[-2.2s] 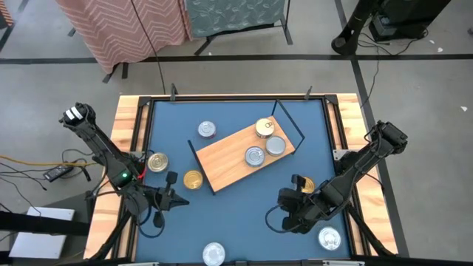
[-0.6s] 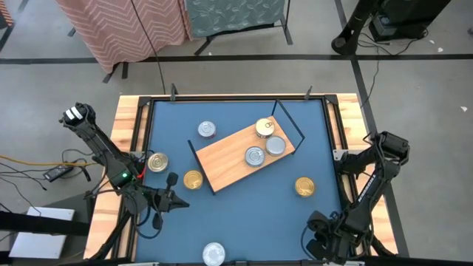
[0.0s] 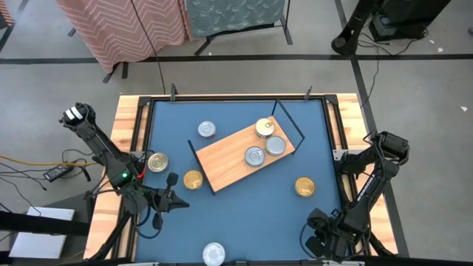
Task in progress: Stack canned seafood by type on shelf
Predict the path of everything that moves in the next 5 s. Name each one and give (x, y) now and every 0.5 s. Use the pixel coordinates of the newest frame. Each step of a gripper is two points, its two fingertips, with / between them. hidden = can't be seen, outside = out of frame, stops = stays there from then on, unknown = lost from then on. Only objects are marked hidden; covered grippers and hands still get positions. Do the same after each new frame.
robot's right gripper: (319, 236)/(319, 236) (320, 237)/(320, 236) (316, 233)/(317, 232) (309, 228)/(309, 228) (306, 218)/(306, 218) (291, 210)/(291, 209) (271, 225)/(271, 223) (281, 236)/(284, 226) (306, 243)/(311, 229) (309, 248)/(313, 232) (305, 234)/(311, 220)

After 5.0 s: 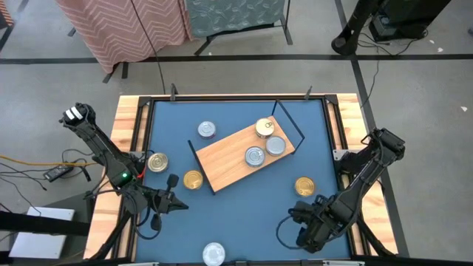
robot's right gripper: (305, 234)/(311, 220) (314, 246)/(322, 228) (316, 250)/(324, 231) (315, 246)/(321, 226) (320, 252)/(323, 230) (321, 253)/(323, 234) (322, 248)/(323, 240) (320, 248)/(321, 239) (304, 236)/(305, 229) (280, 214)/(281, 207) (261, 179)/(261, 171)

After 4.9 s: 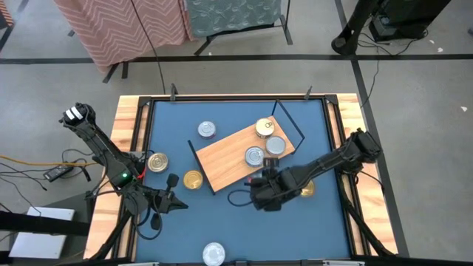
red can with silver lid: (254, 182) (236, 172) (233, 172) (233, 171) (232, 173) (232, 173) (233, 170) (231, 169) stops
robot's right gripper: (263, 184)/(263, 177) (241, 175)/(241, 168) (239, 175)/(238, 168) (239, 173)/(238, 166) (237, 177)/(236, 168) (238, 179)/(237, 167) (238, 177)/(238, 164) (238, 180)/(239, 166) (235, 180)/(236, 165) (230, 174)/(230, 170) (230, 167)/(230, 166)

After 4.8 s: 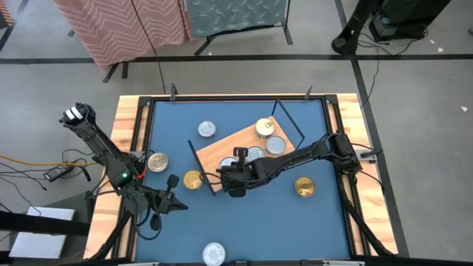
robot's left gripper: (187, 209)/(187, 209) (187, 209)/(187, 209) (187, 209)/(187, 209) (187, 209)/(187, 209) (187, 209)/(187, 209) (187, 209)/(187, 209) (187, 209)/(187, 209) (187, 209)/(187, 209) (187, 209)/(187, 209) (189, 208)/(188, 208) (180, 164)/(180, 164)
robot's right gripper: (230, 168)/(230, 168) (230, 169)/(230, 169) (232, 173)/(232, 173) (232, 173)/(232, 173) (235, 174)/(235, 174) (236, 177)/(236, 177) (230, 171)/(230, 171) (221, 162)/(221, 162) (207, 137)/(207, 136) (203, 118)/(203, 118) (198, 127)/(198, 127)

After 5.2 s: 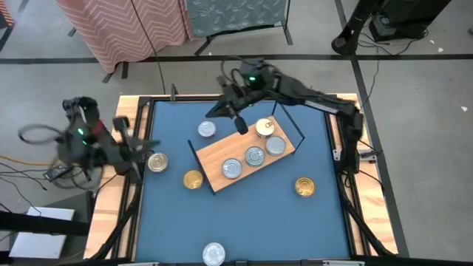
robot's left gripper: (161, 143)/(161, 143) (150, 156)/(150, 156) (151, 221)/(151, 221) (197, 177)/(197, 177) (177, 115)/(177, 116) (170, 125)/(170, 126) (166, 110)/(166, 110) (157, 98)/(157, 99) (154, 94)/(154, 94) (153, 95)/(153, 95) (160, 94)/(160, 94)
robot's right gripper: (207, 117)/(207, 116) (247, 108)/(247, 107) (252, 134)/(251, 134) (265, 140)/(265, 139) (269, 141)/(269, 140) (264, 140)/(264, 139) (262, 116)/(262, 115) (252, 95)/(252, 95) (224, 120)/(224, 120) (210, 124)/(210, 124) (216, 127)/(216, 127)

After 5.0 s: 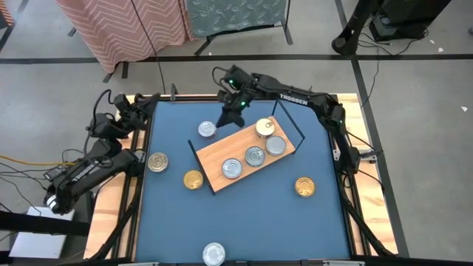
robot's left gripper: (160, 94)/(160, 94) (179, 99)/(179, 99) (184, 97)/(184, 97) (192, 101)/(192, 101) (199, 111)/(199, 111) (205, 117)/(205, 117) (212, 116)/(212, 116) (209, 125)/(210, 126) (207, 121)/(207, 121) stops
robot's right gripper: (216, 127)/(216, 127) (222, 83)/(222, 82) (269, 50)/(269, 49) (287, 61)/(287, 60) (286, 64)/(286, 64) (286, 64)/(286, 63) (286, 65)/(286, 64) (285, 66)/(285, 66) (286, 69)/(286, 68) (291, 70)/(291, 69) (292, 70)/(292, 69)

